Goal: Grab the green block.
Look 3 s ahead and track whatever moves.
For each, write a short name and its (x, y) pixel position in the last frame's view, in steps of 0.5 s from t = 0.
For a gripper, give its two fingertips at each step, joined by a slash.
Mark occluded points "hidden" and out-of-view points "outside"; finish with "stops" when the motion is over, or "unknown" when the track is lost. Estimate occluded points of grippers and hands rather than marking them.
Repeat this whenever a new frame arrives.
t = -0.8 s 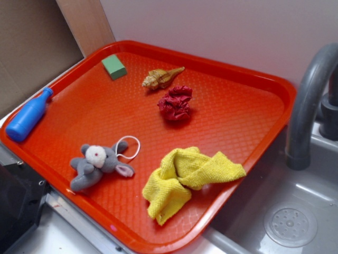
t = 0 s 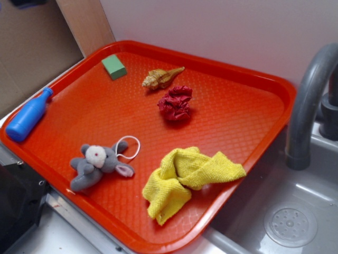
green block: (114, 67) (114, 67) (114, 67) (114, 67) (114, 67) (114, 61) (105, 39)
robot's right gripper: outside/(36, 2) (59, 11)/outside (71, 39)/(106, 27) (92, 62)/(123, 51) (112, 69)/(139, 61) (106, 74)/(130, 71) (111, 34)/(133, 42)

